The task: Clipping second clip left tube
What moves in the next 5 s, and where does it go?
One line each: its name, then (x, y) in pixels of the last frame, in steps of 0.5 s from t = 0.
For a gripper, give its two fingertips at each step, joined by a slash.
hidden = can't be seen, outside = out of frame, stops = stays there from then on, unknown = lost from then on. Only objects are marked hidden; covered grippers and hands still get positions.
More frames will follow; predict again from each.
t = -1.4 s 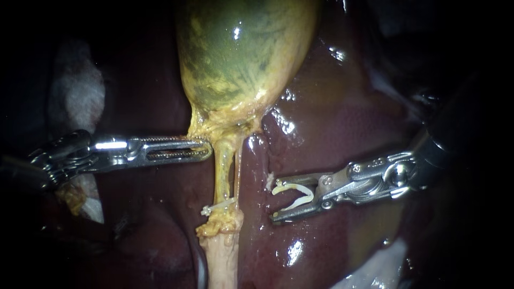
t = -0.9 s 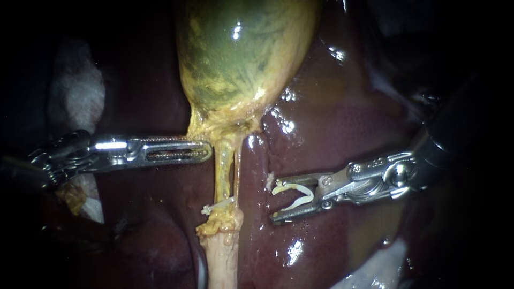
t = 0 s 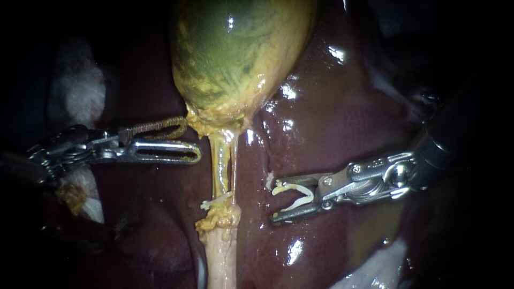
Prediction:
white surgical clip: (294, 197) (294, 197) (294, 197) (294, 197) (294, 197) (287, 196) (262, 188) (240, 180) (238, 183) (236, 186) (227, 186)
left gripper: (187, 120)/(201, 155) (191, 116)/(208, 147) (191, 112)/(207, 136) (196, 113)/(208, 130) (199, 116)/(207, 126) (194, 118)/(200, 124) (190, 121)/(195, 128) (192, 124)/(197, 130) stops
right gripper: (275, 181)/(271, 218) (276, 181)/(272, 218) (276, 181)/(272, 218) (276, 181)/(272, 218) (276, 181)/(272, 218) (268, 180)/(264, 216) (245, 173)/(236, 205) (226, 167)/(214, 195) (224, 170)/(213, 197) (222, 174)/(213, 200) (214, 175)/(204, 199)

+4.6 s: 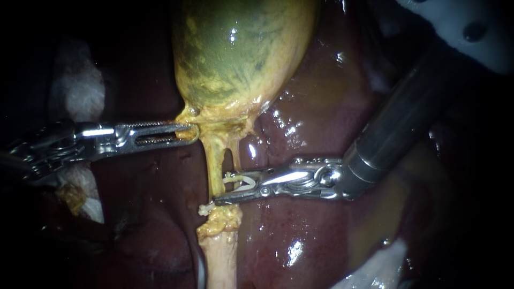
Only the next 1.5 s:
white surgical clip: (235, 186) (225, 186) (217, 189) (213, 191)
right gripper: (222, 174)/(213, 201) (212, 176)/(202, 198) (204, 180)/(196, 201) (201, 184)/(193, 202)

